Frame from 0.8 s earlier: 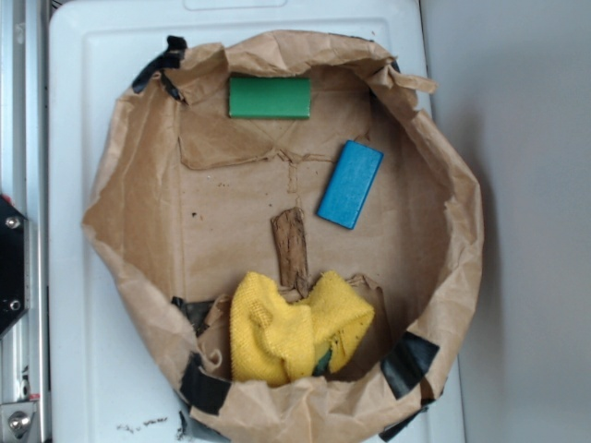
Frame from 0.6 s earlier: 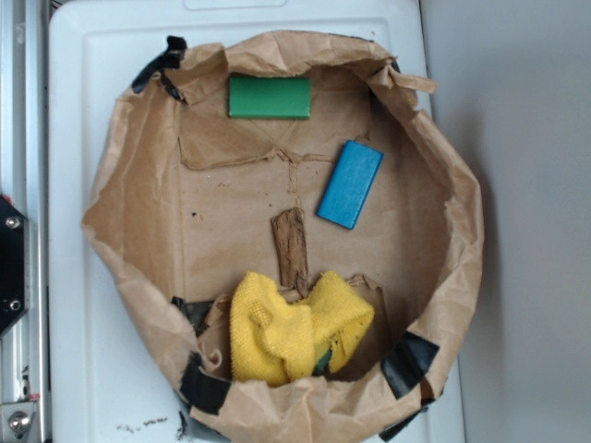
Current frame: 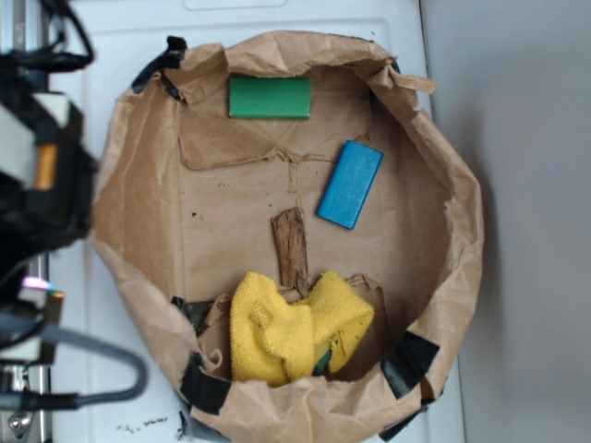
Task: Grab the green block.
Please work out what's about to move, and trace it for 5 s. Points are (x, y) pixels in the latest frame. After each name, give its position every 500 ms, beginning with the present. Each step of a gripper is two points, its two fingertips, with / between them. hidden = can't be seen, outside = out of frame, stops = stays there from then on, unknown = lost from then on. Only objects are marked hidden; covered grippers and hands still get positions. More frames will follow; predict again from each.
green block: (270, 98) (270, 98) (270, 98) (270, 98) hidden hidden hidden hidden (263, 112) stops
blue block: (350, 185) (350, 185) (350, 185) (350, 185) (350, 185) (350, 185) (350, 185) (350, 185) (356, 193) (363, 199) (365, 199)
black robot gripper: (37, 318)/(42, 198) (177, 267)/(186, 147) (205, 261)/(214, 145) (234, 255)/(242, 143) (292, 237)/(304, 131) (320, 229)/(334, 125) (307, 209)/(324, 106) (300, 192)/(319, 93) (318, 185)/(334, 89) (330, 179)/(347, 84) (326, 178)/(347, 83)

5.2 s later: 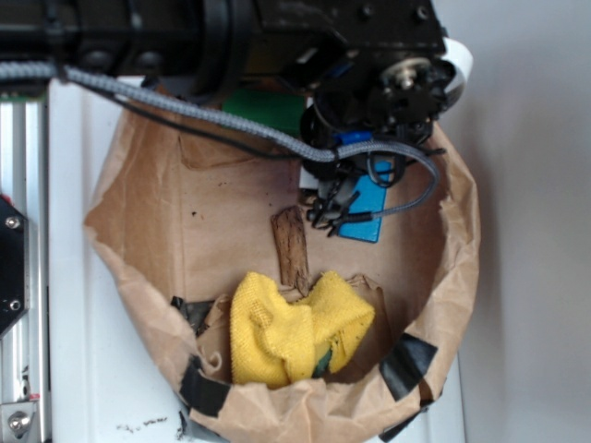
green block: (261, 111) (261, 111) (261, 111) (261, 111) (261, 111) (261, 111) (261, 111) (263, 112) (261, 112) (246, 114) (212, 102)
black robot gripper: (323, 178)/(346, 83) (316, 189)/(339, 91) (304, 185)/(319, 85) (285, 172)/(300, 76) (269, 173)/(285, 74) (273, 167)/(288, 72) (286, 162)/(299, 73) (295, 162)/(307, 75) (297, 150)/(308, 90) (281, 143)/(291, 98) (253, 135)/(263, 90)

